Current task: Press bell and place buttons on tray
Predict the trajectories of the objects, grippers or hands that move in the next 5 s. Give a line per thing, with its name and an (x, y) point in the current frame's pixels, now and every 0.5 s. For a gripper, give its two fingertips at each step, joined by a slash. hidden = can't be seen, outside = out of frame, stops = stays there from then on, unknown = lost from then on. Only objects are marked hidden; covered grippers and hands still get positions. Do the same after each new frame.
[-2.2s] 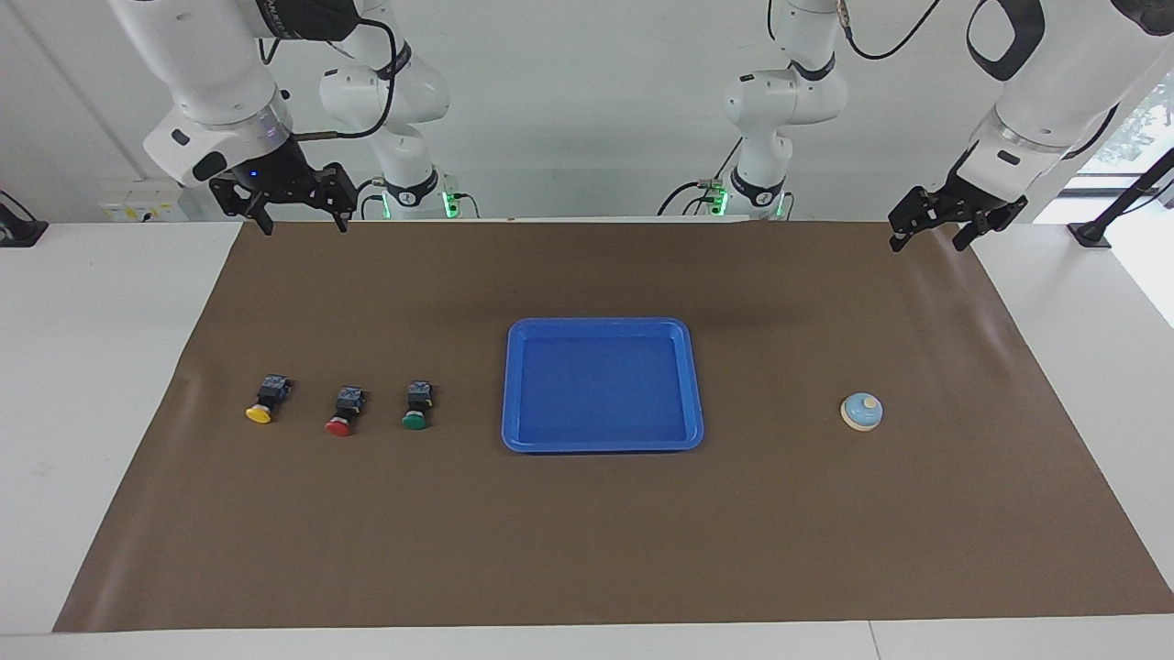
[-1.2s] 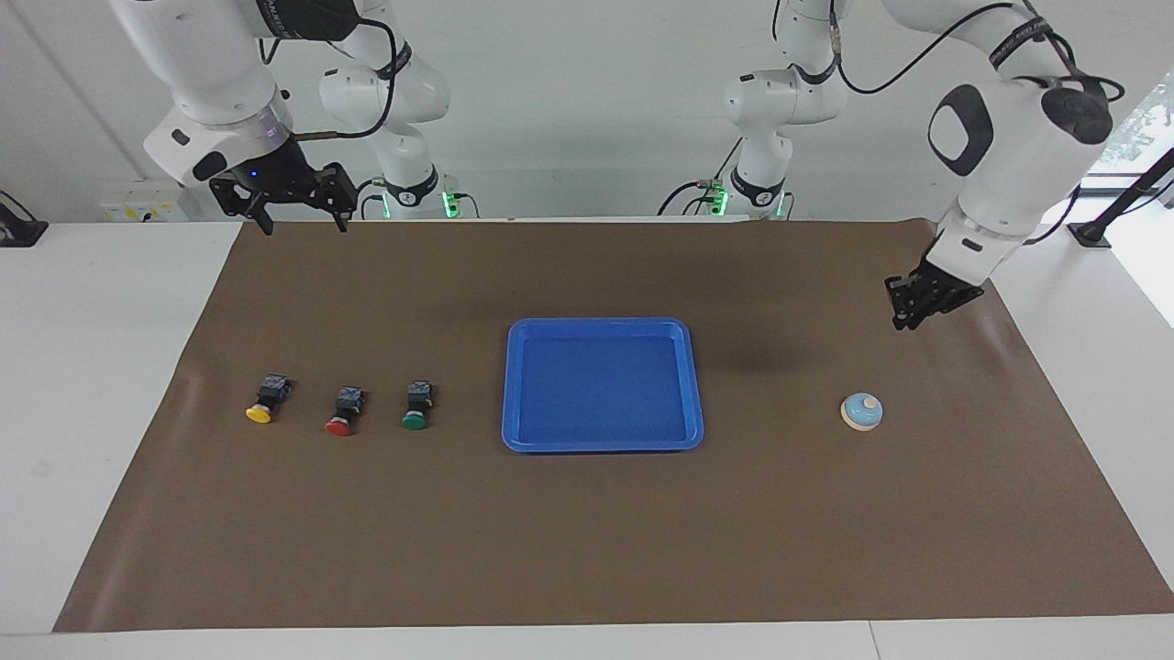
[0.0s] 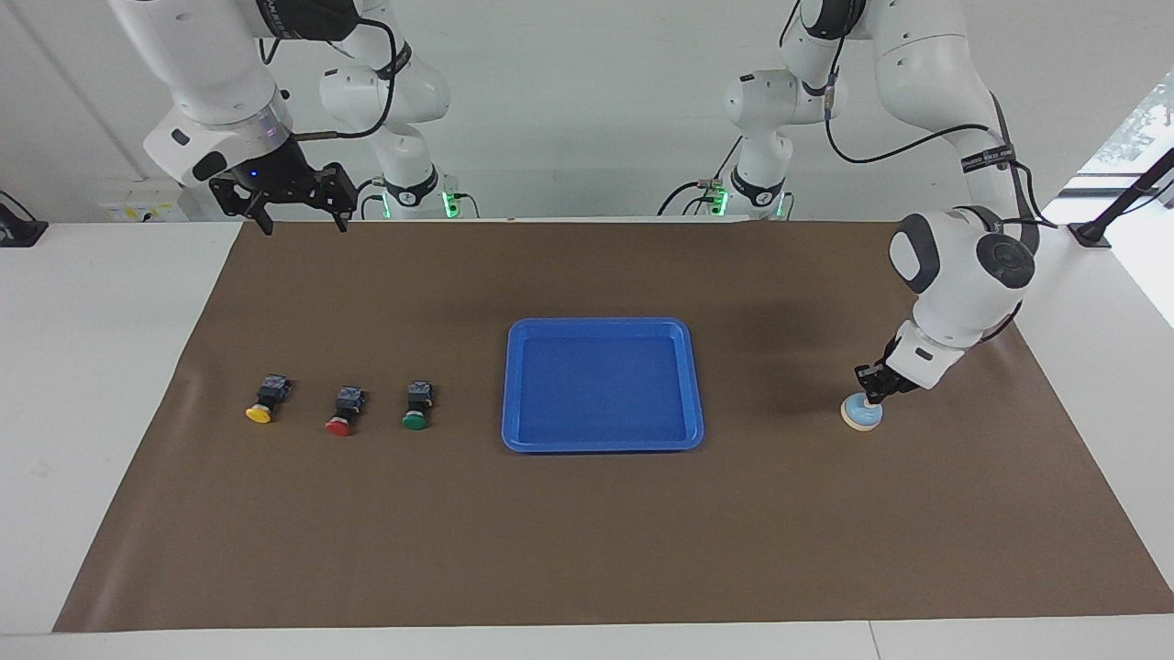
robot's left gripper: (875, 396)/(876, 396) (873, 393)/(874, 393) (889, 330)/(927, 328) (898, 261)/(958, 258) stops
robot's right gripper: (271, 228)/(341, 226) (271, 228)/(341, 226) (271, 228)/(341, 226) (271, 228)/(341, 226) (270, 228)/(339, 226) (288, 247)/(355, 243) (316, 294)/(377, 290) (358, 371)/(413, 368) (381, 398)/(432, 397) (398, 404)/(448, 403) (407, 410)/(438, 410)

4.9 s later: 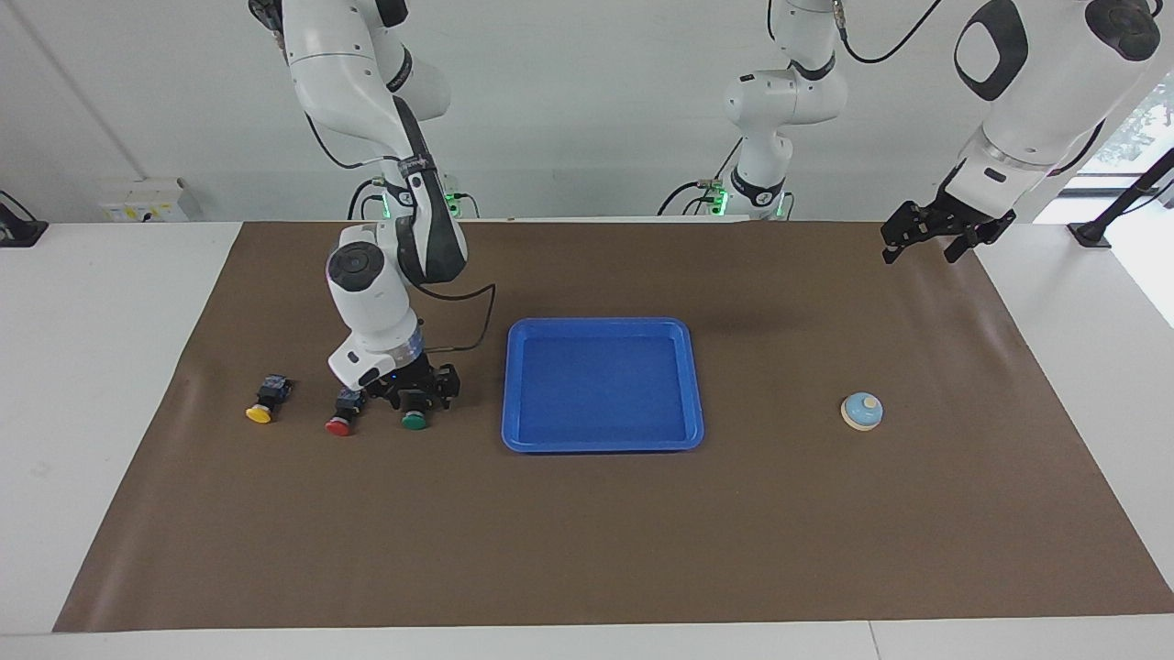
green push button: (418, 405) (419, 400) (437, 389) (513, 357) (553, 356) (549, 371) stops
robot's right gripper: (401, 409)/(443, 408) (412, 411)/(433, 411) (429, 393)/(453, 393) (528, 354)/(551, 352) (541, 376)/(562, 374) (539, 383)/(560, 382) (527, 382)/(565, 382) (478, 366)/(530, 373) (352, 375)/(407, 385) (322, 397)/(374, 406) (322, 408)/(372, 417)

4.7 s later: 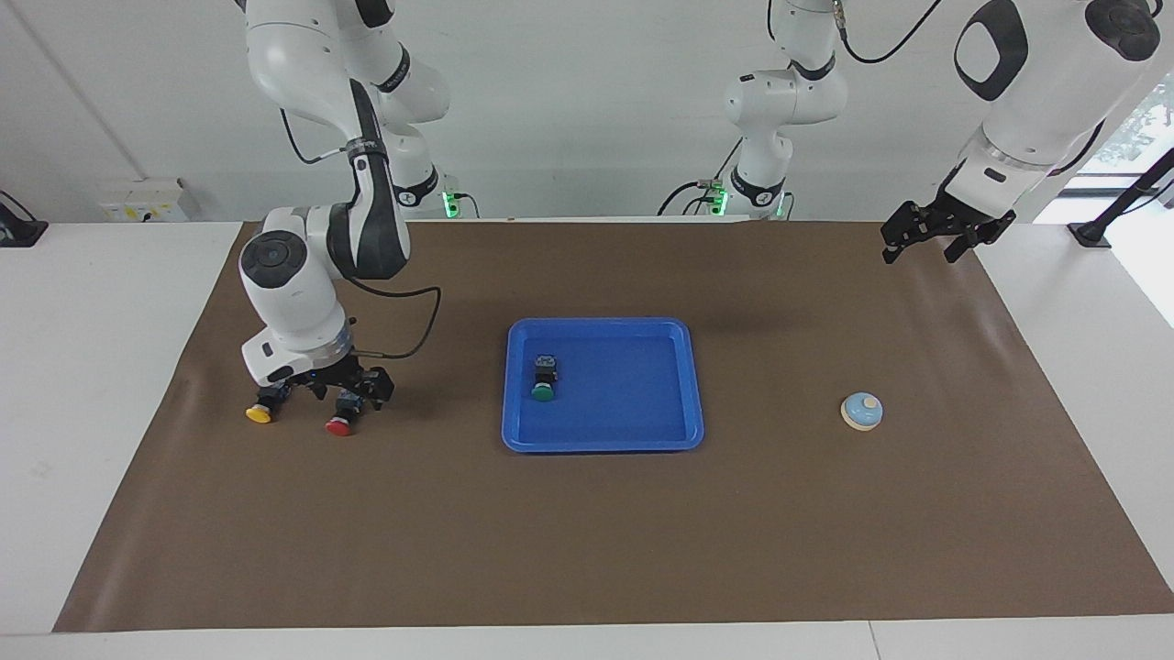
red push button: (345, 411) (345, 411) (348, 411) (391, 393) (488, 363) (579, 346) (600, 363) (600, 370) stops
robot's right gripper: (317, 400)/(368, 410) (327, 411)/(374, 419) (343, 417)/(364, 421) (360, 407)/(383, 410) (475, 369)/(499, 371) (578, 349)/(600, 352) (589, 371)/(610, 373) (592, 382)/(613, 384) (584, 378)/(616, 381) (517, 365)/(569, 377) (366, 368)/(422, 380)

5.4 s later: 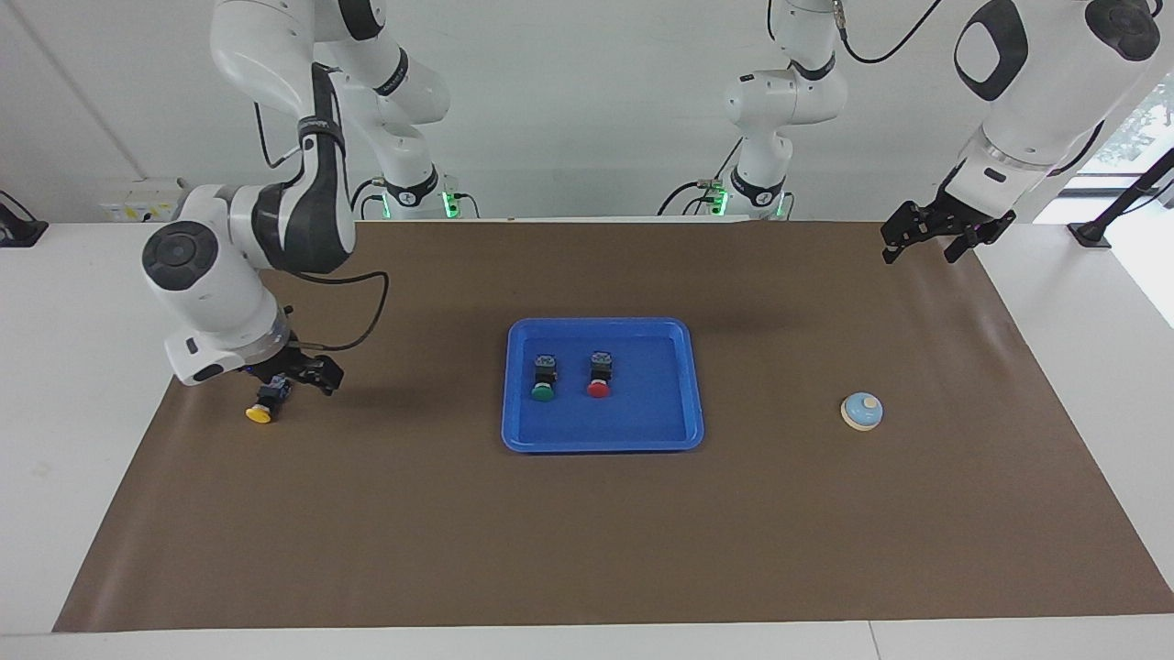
yellow push button: (268, 398) (268, 398) (268, 398) (268, 398) (284, 398) (355, 390) (489, 369) (611, 349) (632, 354) (647, 360) (646, 361)
robot's right gripper: (274, 378)/(331, 389) (235, 384)/(286, 394) (247, 390)/(295, 399) (251, 392)/(289, 398) (267, 397)/(289, 399) (335, 387)/(359, 389) (497, 353)/(520, 355) (602, 344)/(624, 347) (636, 353)/(656, 355) (635, 356)/(658, 359) (586, 335)/(636, 348)

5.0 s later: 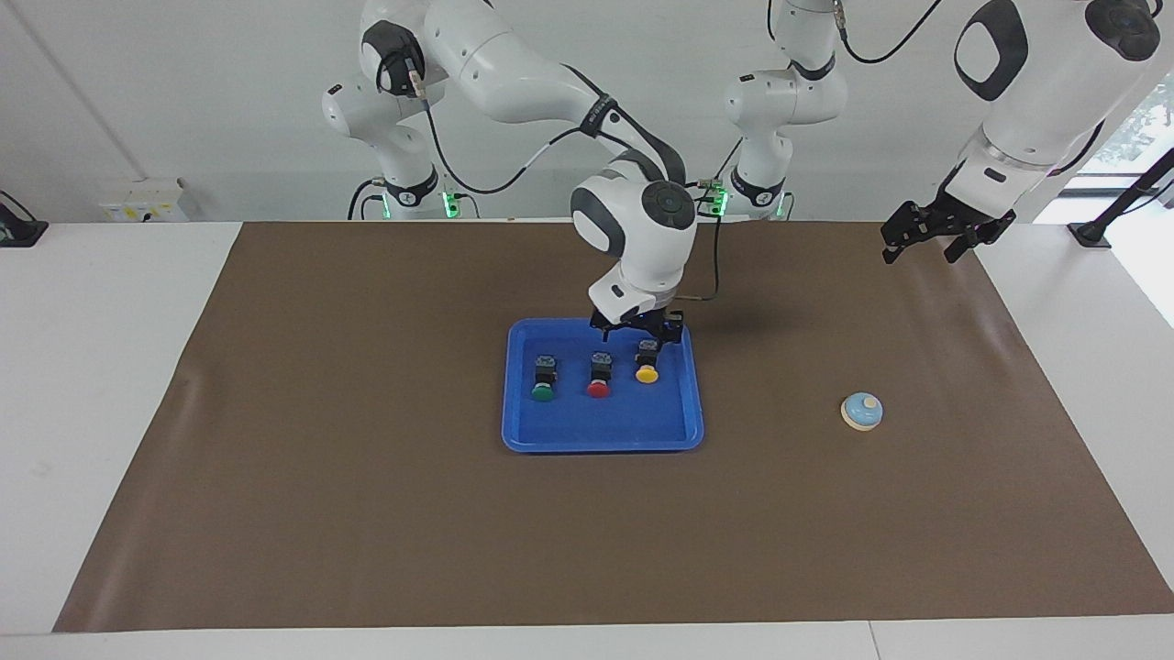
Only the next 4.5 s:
robot's left gripper: (892, 257)/(951, 254) (892, 257)/(951, 254) (891, 258)/(950, 255) (900, 333)/(910, 333) (890, 393)/(890, 393) (883, 393)/(883, 393) (878, 407)/(879, 407) (882, 403)/(882, 403) (895, 329)/(933, 327) (889, 265)/(949, 263)
robot's right gripper: (594, 336)/(644, 347) (457, 331)/(515, 344) (349, 315)/(413, 316) (281, 238)/(349, 237) (272, 225)/(339, 225) stops

